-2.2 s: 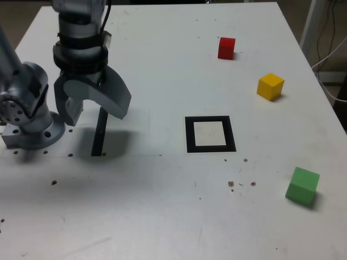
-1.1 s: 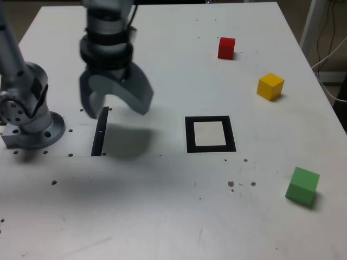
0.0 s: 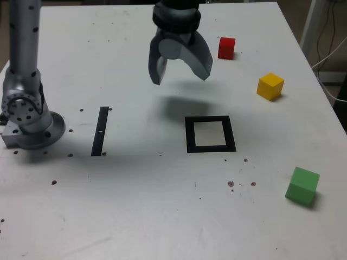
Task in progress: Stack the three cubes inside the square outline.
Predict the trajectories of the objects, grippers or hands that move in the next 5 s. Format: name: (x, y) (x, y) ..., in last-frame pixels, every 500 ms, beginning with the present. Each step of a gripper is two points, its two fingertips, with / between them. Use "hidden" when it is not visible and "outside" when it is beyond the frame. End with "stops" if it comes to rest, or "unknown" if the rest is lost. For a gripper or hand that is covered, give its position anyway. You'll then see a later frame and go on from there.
red cube: (227, 48) (227, 48) (227, 48) (227, 48) (227, 48) (227, 48) (225, 48) (223, 45) (211, 40) (198, 57) (198, 87)
gripper: (206, 91)/(163, 79) (226, 70)/(184, 58) (237, 57)/(199, 47) (247, 52)/(210, 42) (252, 58)/(218, 50) (233, 53)/(220, 50) (232, 52)/(221, 49) (232, 52)/(221, 49) (222, 44)/(209, 41) (203, 59)/(189, 56) (205, 94)/(189, 91)

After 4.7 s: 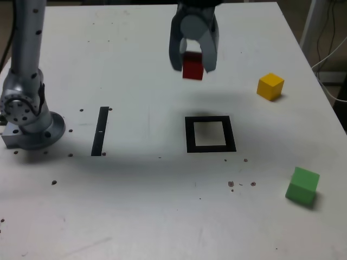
red cube: (193, 66) (201, 101) (205, 116) (209, 121) (209, 126) stops
gripper: (202, 70)/(187, 67) (210, 107)/(194, 104) (213, 122)/(198, 119) (217, 127)/(202, 125) (243, 132)/(197, 125) (238, 121)/(192, 115) (248, 93)/(201, 85) (274, 82)/(229, 72) (296, 74)/(251, 66) (297, 81)/(255, 67) (290, 94)/(255, 73)

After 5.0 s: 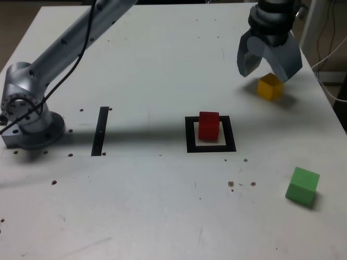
yellow cube: (270, 87) (270, 87) (270, 87) (269, 86) (264, 75) (249, 73) (230, 83) (210, 93) (209, 103) (210, 108) (211, 109)
gripper: (290, 94)/(255, 73) (289, 103)/(257, 83) (277, 96)/(264, 87) (277, 98)/(264, 90) (278, 87)/(265, 80) (254, 76)/(239, 69) (223, 84)/(206, 79) (218, 103)/(201, 99) (217, 115)/(200, 111) (227, 121)/(200, 115) (243, 124)/(197, 114)

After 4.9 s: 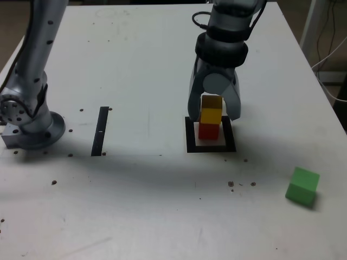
green cube: (303, 186) (303, 186) (303, 186) (303, 186) (303, 186) (303, 186) (303, 186) (303, 186) (305, 188) (300, 170) (269, 114)
gripper: (245, 124)/(198, 114) (242, 109)/(194, 100) (256, 98)/(203, 88) (289, 129)/(232, 112) (315, 162)/(255, 142) (338, 188)/(275, 166) (344, 207)/(285, 184) (314, 203)/(291, 194) (316, 203)/(295, 195) (314, 189)/(293, 180) (290, 131)/(268, 124)

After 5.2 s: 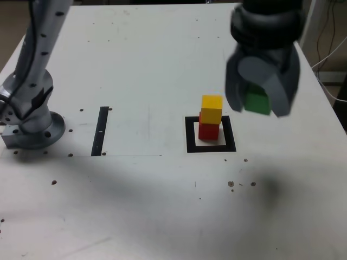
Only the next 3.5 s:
green cube: (259, 96) (230, 76) (220, 77) (216, 86) (216, 90) (216, 92) stops
gripper: (276, 115)/(254, 109) (242, 89)/(222, 85) (230, 93)/(210, 89) (226, 99)/(207, 96) (226, 104)/(208, 101) (255, 107)/(203, 99) (253, 108)/(202, 100) (239, 80)/(187, 74)

